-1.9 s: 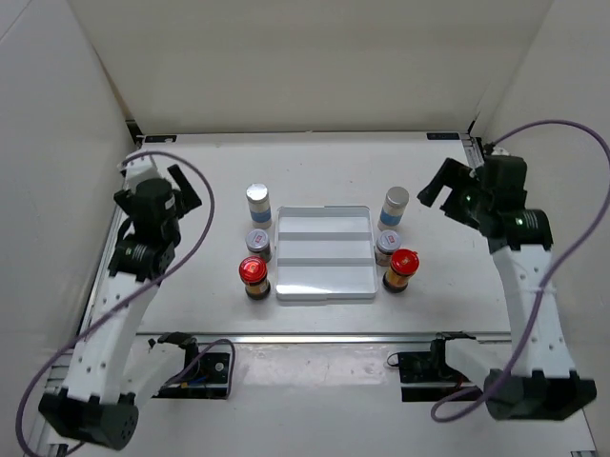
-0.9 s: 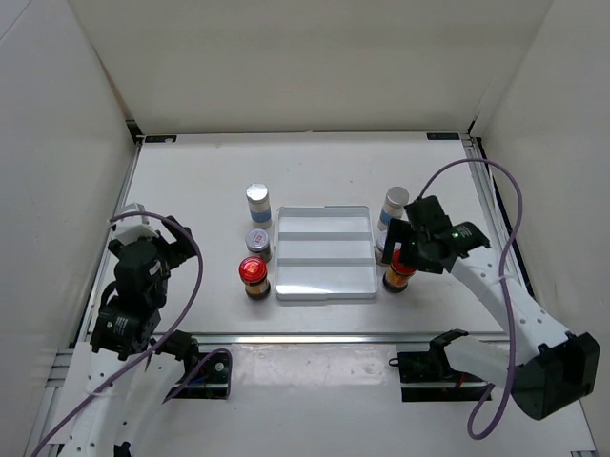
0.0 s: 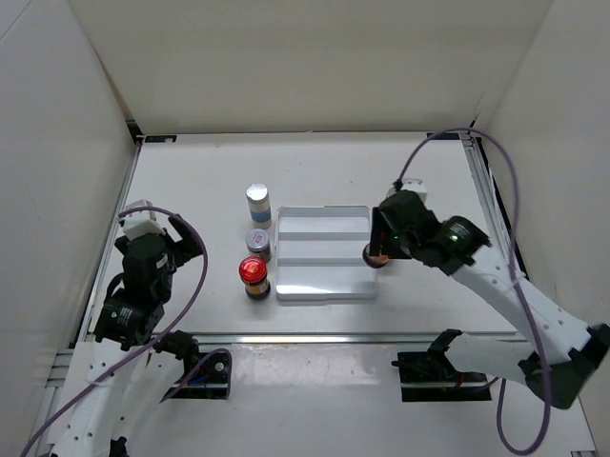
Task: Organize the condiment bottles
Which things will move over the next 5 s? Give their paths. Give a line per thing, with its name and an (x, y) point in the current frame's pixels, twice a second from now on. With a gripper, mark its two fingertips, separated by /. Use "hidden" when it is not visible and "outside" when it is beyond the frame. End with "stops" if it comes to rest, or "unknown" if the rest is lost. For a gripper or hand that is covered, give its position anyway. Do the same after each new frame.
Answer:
red-lidded sauce jar: (380, 246) (364, 272) stops
red-lidded sauce jar: (254, 277) (254, 277) (254, 277) (256, 279) (246, 279) (236, 276) (234, 275) (235, 275) (237, 269) (301, 257) (305, 268)
robot's left gripper: (158, 242)/(192, 229) (177, 242)/(210, 233) (221, 243)/(250, 246) (246, 258)/(273, 267) (247, 262)/(266, 267) (246, 228)/(263, 231) (219, 256)/(253, 259) (220, 268)/(253, 271) (219, 264)/(246, 265) (283, 242)/(311, 247) (291, 257)/(322, 265)
robot's right gripper: (371, 245)/(398, 246) (347, 270)/(379, 269) (367, 234)/(404, 235) (370, 245)/(408, 244) (377, 248)/(415, 246) (388, 252)/(426, 251) (389, 258)/(428, 256) (389, 260)/(427, 258) (390, 263)/(428, 260) (393, 264)/(432, 262) (397, 264)/(436, 264)

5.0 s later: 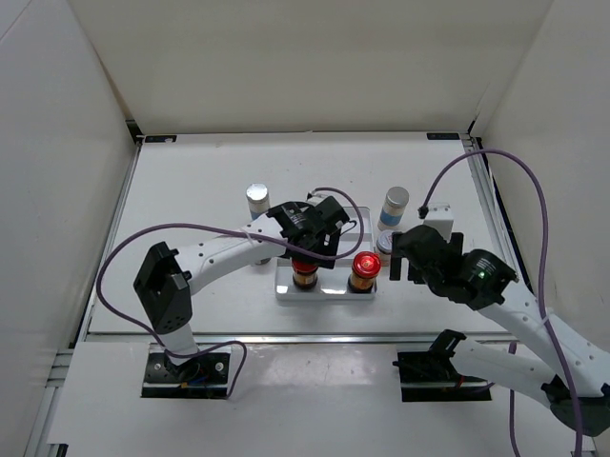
small white-lidded jar: (387, 248) (387, 247) (386, 245) (385, 241) (386, 239) (386, 239) (384, 237) (375, 237) (358, 242) stops
robot's left gripper: (290, 256)/(323, 264) (259, 227)/(295, 232) (193, 244)/(228, 246) (191, 238)/(226, 238) (191, 236)/(226, 237) (191, 236)/(226, 236) (190, 236)/(226, 236) (191, 236)/(226, 237) (192, 237)/(227, 238) (193, 238)/(228, 239) (198, 239)/(232, 241)
robot's right gripper: (397, 264)/(436, 264) (394, 244)/(430, 249) (374, 239)/(404, 245) (388, 243)/(392, 244) (373, 218)/(403, 221) (372, 236)/(399, 237) (379, 236)/(401, 237) (363, 231)/(385, 230) (348, 235)/(369, 233) (351, 236)/(372, 233) (350, 238)/(379, 235)

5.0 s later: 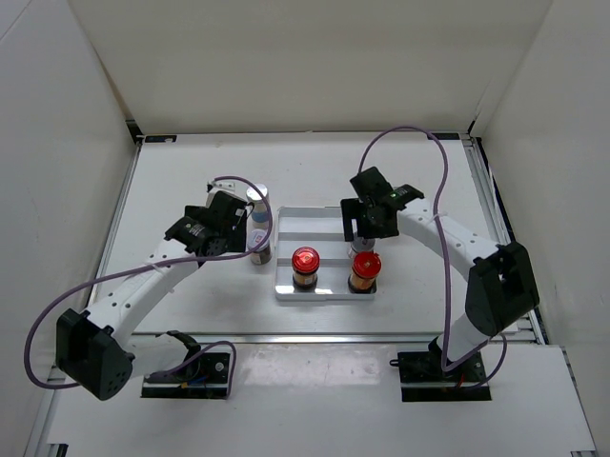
small white-lidded jar: (258, 246) (258, 246) (259, 245) (268, 229) (287, 229) (291, 234) (286, 240) (288, 241) stops
robot's left gripper: (198, 239)/(232, 241) (237, 230)/(268, 232) (247, 238)/(272, 239) (254, 220)/(277, 220) (278, 218)/(301, 218) (278, 225)/(301, 225) (277, 233)/(300, 233) (271, 238)/(295, 237) (264, 196)/(297, 194) (237, 191)/(267, 185) (246, 197)/(267, 194)
robot's right gripper: (350, 238)/(379, 235) (384, 231)/(421, 231) (401, 249)/(438, 251) (420, 249)/(461, 253) (436, 256)/(478, 263) (436, 256)/(478, 263) (433, 257)/(475, 262) stops

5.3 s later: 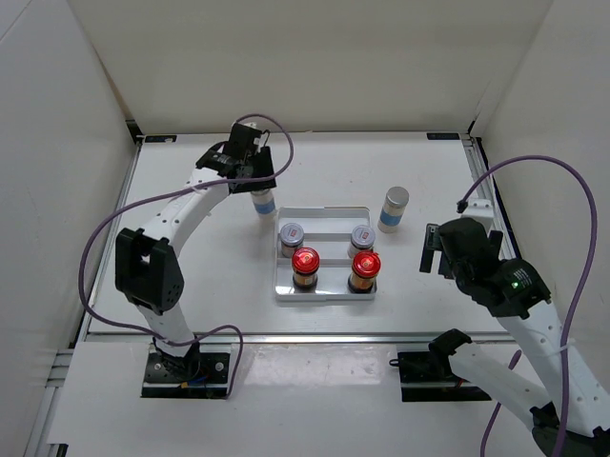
silver-capped blue-label shaker: (262, 198) (285, 187) (288, 193) (287, 197) (288, 200) (288, 200) (287, 203) (286, 211) stops
robot's left gripper: (251, 188)/(273, 185) (273, 182)/(295, 180) (276, 181)/(298, 178) (275, 188)/(297, 186) (275, 191)/(297, 189) (279, 185)/(301, 183) (273, 195)/(295, 193) (273, 205)/(299, 204) (248, 173)/(283, 173) (181, 219)/(218, 218) (175, 209)/(213, 205)
robot's right gripper: (430, 255)/(471, 260) (429, 256)/(470, 260) (429, 256)/(470, 261) (428, 257)/(469, 261) (428, 257)/(469, 261) (429, 257)/(469, 261) (426, 256)/(467, 260) (426, 255)/(467, 259) (420, 247)/(460, 251) (392, 192)/(427, 198) (381, 200)/(407, 204)

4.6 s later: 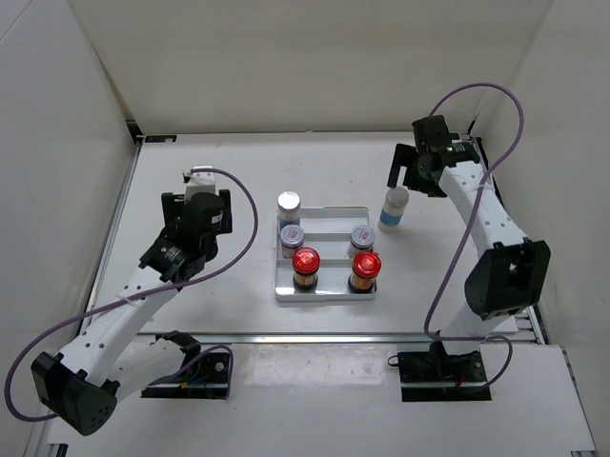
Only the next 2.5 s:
silver-capped blue-label shaker: (393, 209) (393, 209) (365, 188) (356, 209) stops
robot's right gripper: (394, 187)/(427, 194) (384, 201)/(404, 204) (355, 185)/(378, 182) (344, 207)/(365, 203) (347, 201)/(380, 199) (423, 196)/(467, 197)

